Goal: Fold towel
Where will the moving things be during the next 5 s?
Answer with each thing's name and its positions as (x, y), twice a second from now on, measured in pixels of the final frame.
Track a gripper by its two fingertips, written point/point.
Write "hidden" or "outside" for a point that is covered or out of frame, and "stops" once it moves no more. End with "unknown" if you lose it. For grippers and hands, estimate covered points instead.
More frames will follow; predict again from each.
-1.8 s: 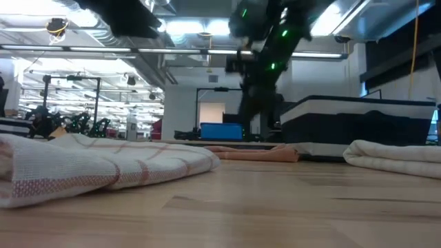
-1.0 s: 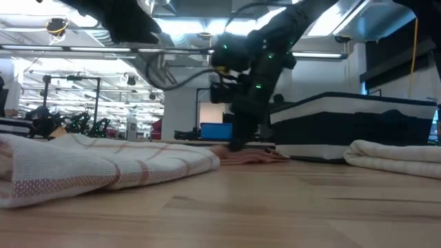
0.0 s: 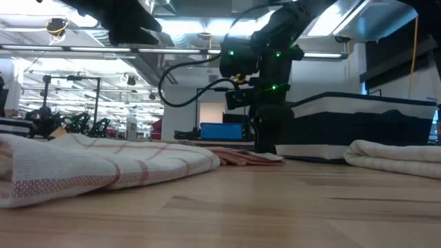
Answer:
salmon pink towel: (231, 155) (241, 156) (241, 156) (241, 156) (241, 156) (238, 156) (238, 156) hidden hidden (238, 156) (238, 156)
white towel with red checks: (95, 166) (95, 166) (95, 166) (95, 166) (93, 167) (84, 171) (99, 172) (143, 173) (234, 133) (236, 130) (227, 133)
robot's left gripper: (157, 41)/(161, 30) (157, 41)/(162, 29) (167, 76)/(166, 62) (153, 132)/(145, 120) (135, 171)/(123, 152) (96, 182)/(78, 167) (79, 185)/(75, 184) (167, 136)/(167, 136) (238, 81)/(238, 80) (229, 92)/(229, 92) (215, 104)/(215, 103)
robot's right gripper: (259, 152)/(257, 150) (276, 115)/(272, 115) (281, 84)/(274, 93) (279, 90)/(272, 97) (280, 91)/(272, 97) (277, 88)/(270, 95) (274, 84)/(268, 91) (300, 77)/(292, 84) (340, 53)/(332, 57) (354, 41)/(346, 47) (356, 41)/(347, 48)

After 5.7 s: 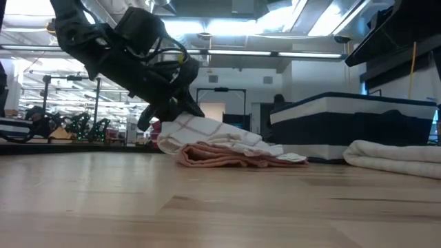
white towel with red checks: (218, 138) (217, 138) (217, 138) (216, 138) (217, 138) (217, 137) (218, 135) (220, 130) (220, 128) (220, 125) (220, 110)
robot's left gripper: (198, 118)/(202, 114) (178, 116)/(183, 108) (184, 86)/(188, 82) (182, 90)/(186, 86) (180, 93)/(184, 90) (180, 93)/(184, 90) (182, 89)/(186, 86) (192, 92)/(193, 91) (198, 105)/(197, 108) (198, 105)/(197, 108) (196, 108)/(196, 109)
robot's right gripper: (356, 41)/(347, 48) (335, 60)/(330, 62) (240, 64)/(242, 65) (237, 125)/(240, 129) (240, 133)/(240, 139) (238, 135)/(238, 136) (228, 101)/(228, 101) (218, 95)/(218, 95) (217, 93)/(217, 92) (218, 82)/(218, 82) (217, 79)/(217, 79)

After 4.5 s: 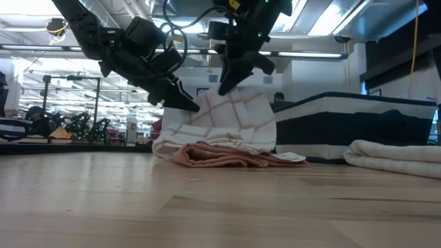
salmon pink towel: (236, 156) (235, 156) (234, 156) (234, 156) (234, 156) (234, 156) (234, 156) (234, 156) (220, 157) (207, 157) (194, 158)
white towel with red checks: (220, 125) (220, 110) (220, 95) (220, 79) (232, 94) (244, 109) (232, 122) (222, 132) (211, 134) (200, 135) (189, 136)
robot's left gripper: (198, 105)/(197, 108) (196, 108)/(196, 109) (199, 75)/(199, 75) (209, 10)/(209, 10) outside (209, 57)/(209, 56) (187, 96)/(188, 96) (176, 111)/(180, 112) (181, 107)/(187, 107) (174, 154)/(175, 157) (147, 120)/(147, 122)
robot's right gripper: (218, 82)/(218, 82) (217, 79)/(217, 79) (225, 66)/(225, 65) (242, 10)/(242, 10) outside (250, 39)/(250, 39) (227, 85)/(226, 85) (225, 111)/(223, 108) (250, 81)/(246, 87) (250, 142)/(247, 142) (219, 113)/(219, 116)

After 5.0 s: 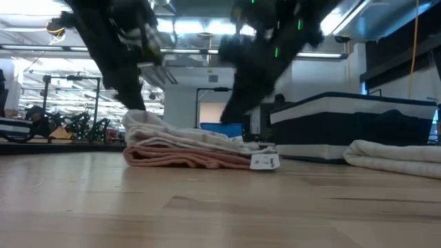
plain cream towel: (402, 159) (402, 159) (402, 159) (401, 159) (385, 157) (331, 143) (258, 120) (231, 118) (206, 122) (196, 125) (196, 125)
robot's left gripper: (147, 120)/(147, 122) (177, 70)/(178, 66) (182, 87)/(184, 83) (182, 85)/(183, 81) (182, 85)/(183, 80) (180, 88)/(181, 83) (158, 107)/(158, 105) (158, 107)/(157, 105) (155, 106)/(155, 104) (147, 74)/(148, 68) (160, 118)/(161, 118)
robot's right gripper: (219, 113)/(219, 116) (354, 49)/(348, 59) (419, 108)/(423, 110) (415, 161)/(430, 156) (397, 167)/(398, 167) (304, 111)/(305, 112) (227, 77)/(228, 78) (204, 67)/(205, 69) (179, 87)/(182, 89) (145, 58)/(155, 75) (195, 85)/(204, 91)

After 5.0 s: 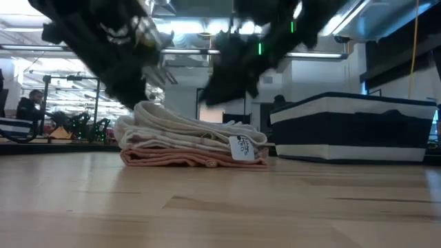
salmon pink towel: (192, 158) (184, 159) (183, 159) (181, 158) (185, 157) stops
white towel with red checks: (185, 139) (172, 144) (172, 143) (173, 144) (178, 143) stops
plain cream towel: (196, 125) (181, 131) (181, 129) (181, 134) stops
robot's left gripper: (160, 118)/(161, 118) (137, 134)/(135, 136) (174, 97)/(173, 95) (166, 143)/(165, 143) (184, 32)/(183, 29) (159, 14)/(158, 14) (152, 42)/(151, 41) (130, 31)/(129, 30) (103, 17)/(102, 16) (107, 36)/(106, 35) (114, 56)/(113, 55)
robot's right gripper: (195, 85)/(204, 91) (192, 127)/(201, 131) (221, 72)/(226, 79) (227, 71)/(232, 76) (236, 11)/(237, 20) outside (316, 13)/(315, 15) (343, 16)/(342, 17) (350, 28)/(349, 29) (351, 40)/(350, 41) (351, 42)/(350, 43)

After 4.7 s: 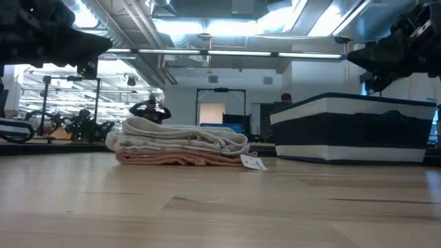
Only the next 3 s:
robot's left gripper: (110, 44)/(109, 44) (114, 56)/(113, 55) stops

